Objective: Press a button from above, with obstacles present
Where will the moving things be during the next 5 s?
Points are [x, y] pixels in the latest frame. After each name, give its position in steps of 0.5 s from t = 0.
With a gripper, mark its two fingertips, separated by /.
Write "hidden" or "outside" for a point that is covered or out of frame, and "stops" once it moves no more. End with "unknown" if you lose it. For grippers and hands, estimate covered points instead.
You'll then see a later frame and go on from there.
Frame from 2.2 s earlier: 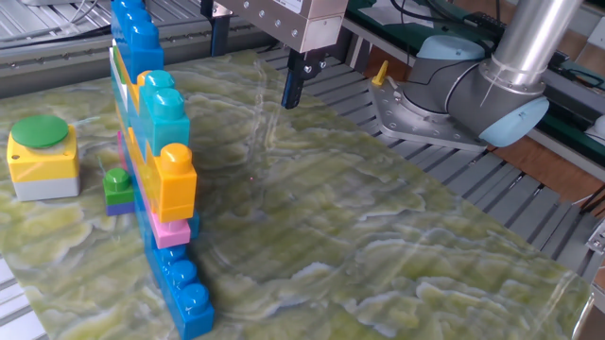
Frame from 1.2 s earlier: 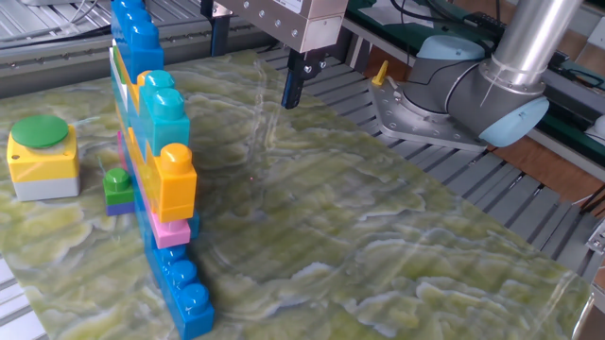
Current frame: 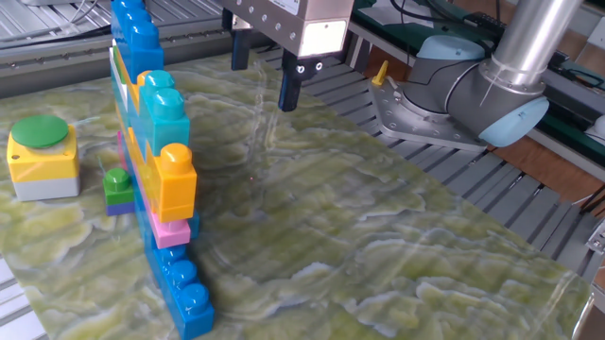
gripper: [264, 90]/[260, 87] [260, 85]/[256, 82] [253, 77]/[249, 74] [257, 72]/[253, 68] [269, 73]/[266, 70] [278, 71]/[274, 68] [284, 71]/[280, 68] [283, 76]/[279, 74] [286, 78]/[282, 75] [275, 56]/[271, 54] [205, 18]/[201, 15]

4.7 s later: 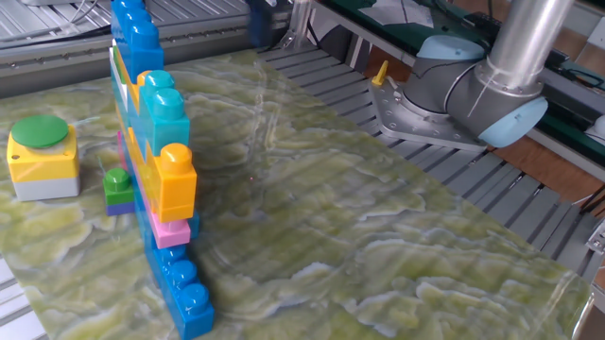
gripper: [262, 44]/[258, 42] [184, 14]/[180, 11] [162, 9]/[159, 7] [148, 10]/[146, 7] [85, 3]/[83, 1] [20, 31]/[19, 28] outside outside [16, 126]/[14, 123] [27, 126]/[25, 123] [37, 125]/[35, 122]

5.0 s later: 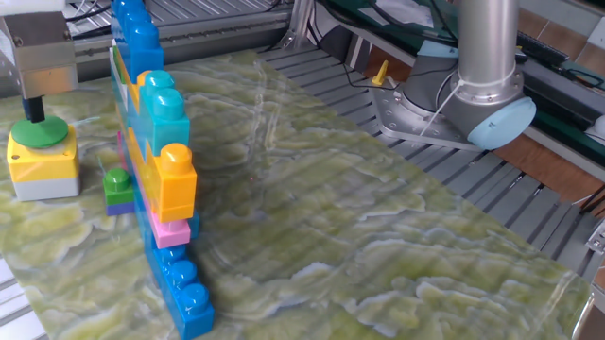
gripper: [36, 125]/[34, 122] [36, 123]/[34, 120] [33, 119]/[31, 115] [25, 121]/[23, 117] [28, 124]/[27, 121] [30, 128]/[29, 125] [28, 131]/[26, 128] [29, 133]/[27, 130] stops

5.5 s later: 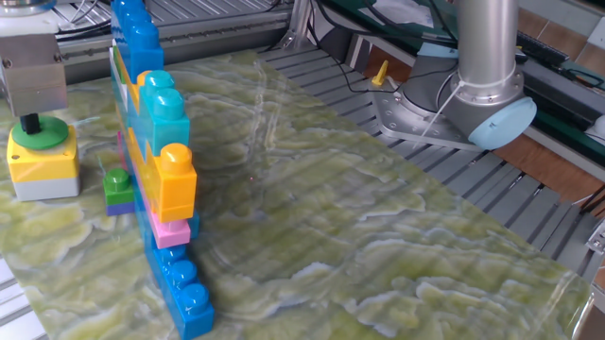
gripper: [34, 135]/[32, 132] [34, 137]/[32, 134] [34, 139]/[33, 135] [34, 136]/[32, 133] [34, 131]/[32, 128] [32, 119]/[31, 116] [24, 92]/[22, 89] [23, 52]/[21, 50] [60, 33]/[58, 31] [72, 31]/[69, 29] [83, 29]/[80, 26]

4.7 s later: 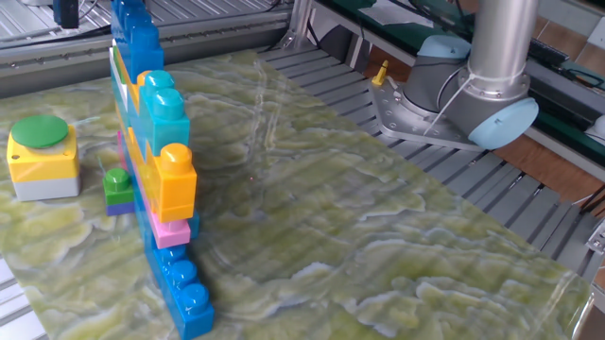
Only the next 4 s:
gripper: [67, 30]/[64, 28] [123, 29]/[120, 27] [181, 31]/[178, 29] [209, 58]/[206, 55] [214, 74]/[210, 72] [212, 102]/[208, 99] [215, 114]/[212, 112] [218, 115]/[215, 112] [225, 113]/[222, 110]

